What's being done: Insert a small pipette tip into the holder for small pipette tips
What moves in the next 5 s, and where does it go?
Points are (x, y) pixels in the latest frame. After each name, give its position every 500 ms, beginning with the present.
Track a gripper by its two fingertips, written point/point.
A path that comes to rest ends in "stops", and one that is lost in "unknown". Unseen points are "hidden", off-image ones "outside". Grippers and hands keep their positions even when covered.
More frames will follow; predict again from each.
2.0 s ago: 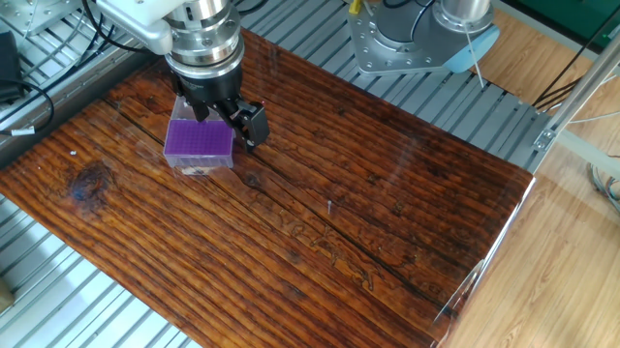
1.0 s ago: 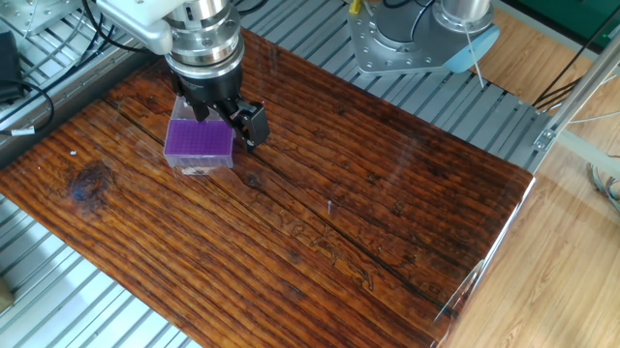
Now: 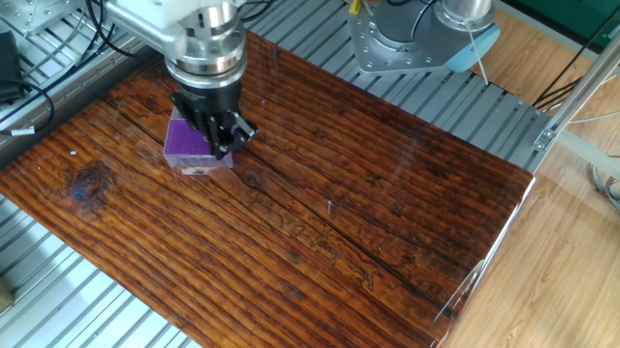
gripper: (222, 153)/(221, 153) (249, 158)/(248, 158) (294, 168)/(294, 168) (307, 176)/(306, 176) (315, 183)/(314, 183) (316, 185)/(315, 185) (323, 185)/(322, 185) (333, 181)/(333, 181) (341, 177)/(340, 177) stops

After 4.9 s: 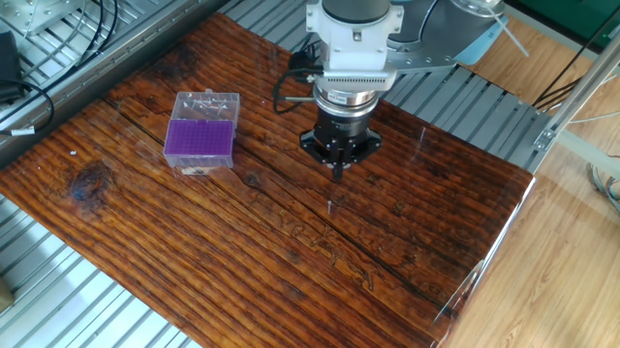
gripper: (341, 174)/(340, 174) (342, 177)/(341, 177) (338, 182)/(338, 182) (331, 181)/(330, 181) (330, 173)/(329, 173) (327, 175)/(308, 173) (323, 190)/(305, 189) (329, 203)/(310, 202) (332, 201)/(308, 201) (337, 202)/(321, 202) (340, 193)/(323, 192)

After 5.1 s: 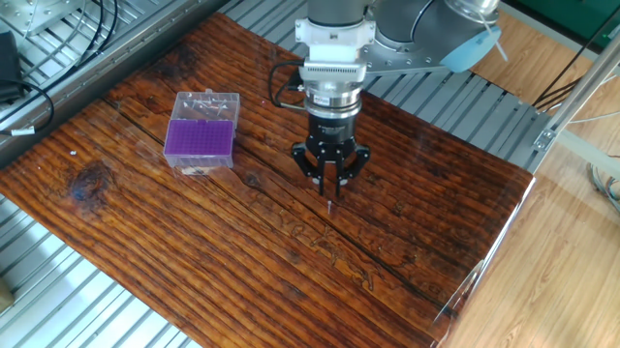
gripper: (340, 193)/(323, 192) (345, 192)/(327, 192) (356, 198)/(337, 199) (351, 190)/(332, 192) (344, 193)/(326, 195) (339, 200)/(321, 201) (336, 202)/(318, 203) (338, 201)/(320, 202) stops

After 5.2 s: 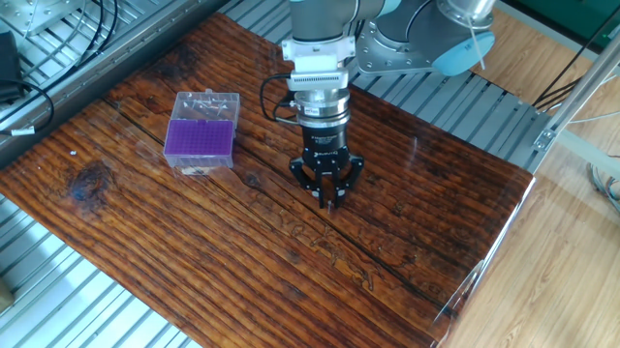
small clear pipette tip: (329, 207) (329, 207) (330, 207) (331, 208) (331, 208) (331, 208) (360, 241) (397, 283) (418, 308) stops
gripper: (339, 204)/(323, 204) (339, 203)/(324, 203) (342, 204)/(329, 204) (342, 204)/(329, 205) (340, 205)/(328, 205) (338, 205)/(328, 205) (331, 201)/(331, 201) (333, 197)/(332, 197) (316, 180)/(315, 180) (297, 156)/(296, 156) (307, 153)/(305, 153)

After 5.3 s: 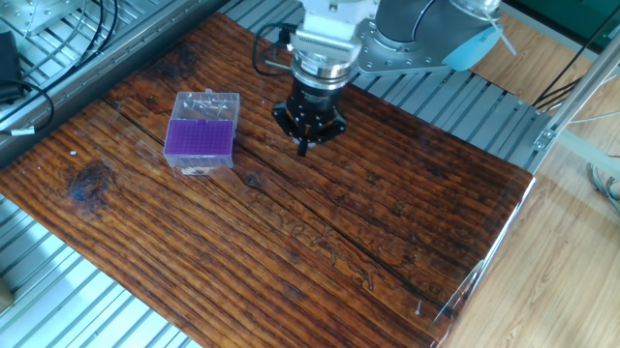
gripper: (306, 153)/(305, 153) (293, 137)/(292, 137) (281, 118)/(281, 118) (283, 123)/(283, 123) (291, 141)/(290, 141) (292, 141)/(289, 140) (307, 164)/(305, 164) (341, 209)/(340, 209) (343, 215)/(340, 214) (339, 200)/(337, 200) (356, 217)/(353, 215)

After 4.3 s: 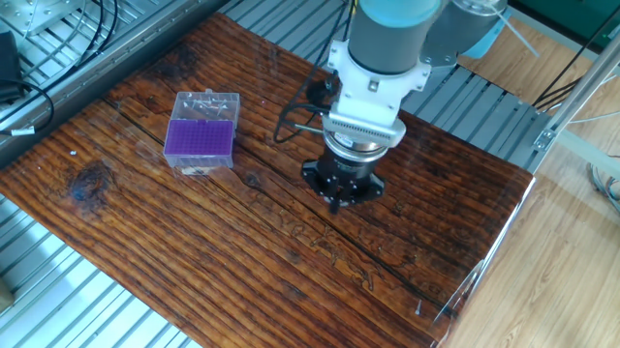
gripper: (338, 209)/(336, 209) (345, 203)/(342, 202) (362, 224)/(357, 223) (359, 230)/(357, 229) (365, 229)/(358, 227) (384, 243)/(377, 241) (423, 289)/(416, 285) (442, 308)/(422, 299) (436, 314)/(417, 305) (431, 319)/(414, 310) (430, 322)/(414, 315)

